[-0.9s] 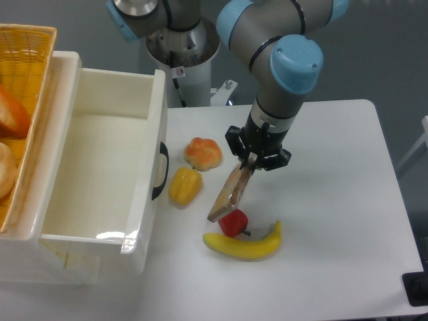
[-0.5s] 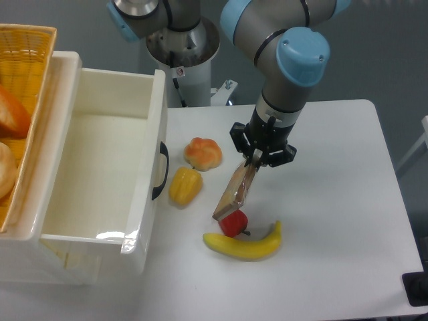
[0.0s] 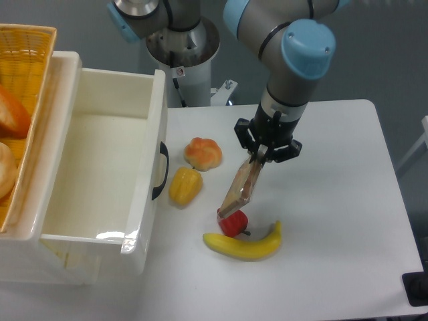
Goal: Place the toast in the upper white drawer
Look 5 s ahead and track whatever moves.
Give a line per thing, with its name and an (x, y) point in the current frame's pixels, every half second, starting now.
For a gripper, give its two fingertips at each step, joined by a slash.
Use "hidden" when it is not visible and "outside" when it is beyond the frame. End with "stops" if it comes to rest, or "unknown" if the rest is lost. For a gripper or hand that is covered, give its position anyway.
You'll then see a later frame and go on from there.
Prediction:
toast slice: (241, 187) (249, 168) (233, 143) (217, 119) (188, 106) (156, 112) (138, 125) (126, 138) (123, 154) (134, 170) (134, 170)
gripper: (264, 174)/(253, 169) (272, 154)/(260, 151) (262, 129)/(249, 128) (240, 100)/(227, 99) (205, 80)/(191, 78) (177, 91)/(164, 88) (159, 107)/(146, 103) (141, 129)/(128, 125) (141, 135)/(115, 126) (149, 137)/(111, 124) (189, 147)/(144, 135)

